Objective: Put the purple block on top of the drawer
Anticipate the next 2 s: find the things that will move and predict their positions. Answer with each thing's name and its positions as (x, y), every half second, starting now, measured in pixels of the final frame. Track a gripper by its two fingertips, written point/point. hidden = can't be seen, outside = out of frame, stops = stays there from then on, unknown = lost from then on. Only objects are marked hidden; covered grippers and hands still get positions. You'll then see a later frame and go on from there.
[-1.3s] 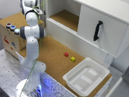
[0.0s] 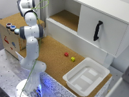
gripper: (34, 19)/(33, 18) (36, 21)/(34, 20) (35, 19)/(32, 17) (34, 18)/(28, 15) (33, 19)/(26, 17)

